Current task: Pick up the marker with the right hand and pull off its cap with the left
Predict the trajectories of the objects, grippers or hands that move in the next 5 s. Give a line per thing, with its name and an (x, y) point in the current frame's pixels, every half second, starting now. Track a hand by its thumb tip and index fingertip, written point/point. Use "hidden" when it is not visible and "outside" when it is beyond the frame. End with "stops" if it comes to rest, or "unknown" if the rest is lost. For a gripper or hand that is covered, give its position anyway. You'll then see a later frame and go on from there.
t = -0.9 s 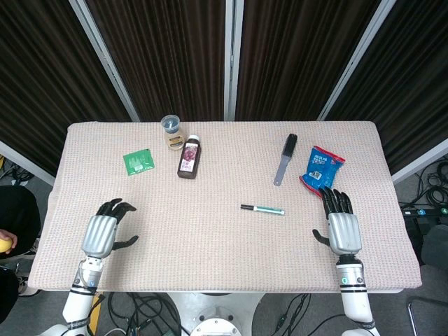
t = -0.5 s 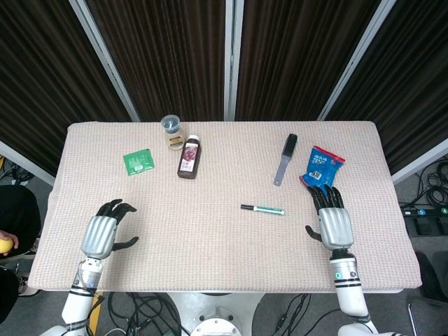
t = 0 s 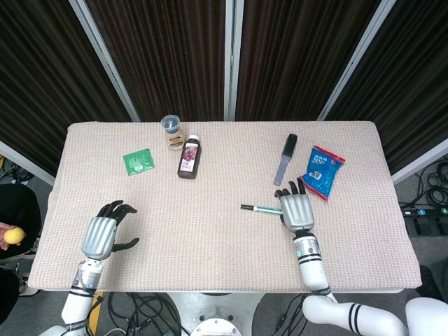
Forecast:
green and white marker: (264, 209) (264, 209) (264, 209) (264, 210) (263, 210) (261, 207) (251, 201) (234, 202) (224, 204) (219, 203) (215, 203)
black marker cap: (247, 207) (247, 207) (247, 207) (248, 208) (247, 210) (244, 208) (233, 203) (216, 204) (206, 206) (201, 205) (197, 205)
left robot hand: (139, 239)/(137, 211) (139, 239)/(137, 211) (139, 240)/(137, 213) (139, 241)/(138, 213) (140, 242)/(140, 214) (145, 240)/(144, 213) (157, 231)/(158, 206) (181, 215)/(183, 196) (190, 210)/(191, 195) (193, 210)/(192, 197) (196, 210)/(195, 198)
right robot hand: (281, 214)/(275, 195) (272, 212)/(265, 201) (270, 212)/(264, 204) (270, 212)/(265, 206) (269, 212)/(265, 206) (267, 210)/(263, 203) (257, 205)/(253, 197) (240, 206)/(236, 198) (230, 207)/(226, 199) (225, 206)/(221, 199) (221, 207)/(217, 199)

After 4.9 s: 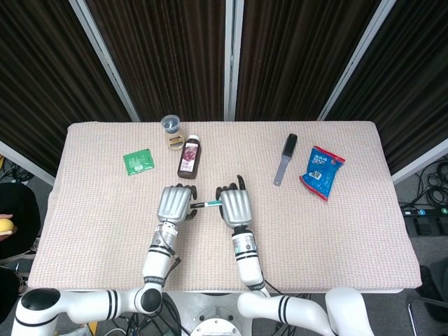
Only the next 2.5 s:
green and white marker: (215, 203) (213, 204) (212, 204) (215, 204) (230, 205) (242, 211)
black marker cap: (197, 205) (195, 205) (194, 206) (194, 206) (187, 206) (180, 217)
left robot hand: (196, 210)/(195, 198) (194, 209)/(193, 200) (193, 209)/(192, 201) (193, 209)/(189, 204) (186, 209)/(182, 203) (178, 223)/(178, 202)
right robot hand: (221, 207)/(217, 199) (219, 207)/(215, 200) (218, 207)/(214, 200) (221, 207)/(217, 200) (233, 209)/(230, 202) (243, 215)/(239, 204)

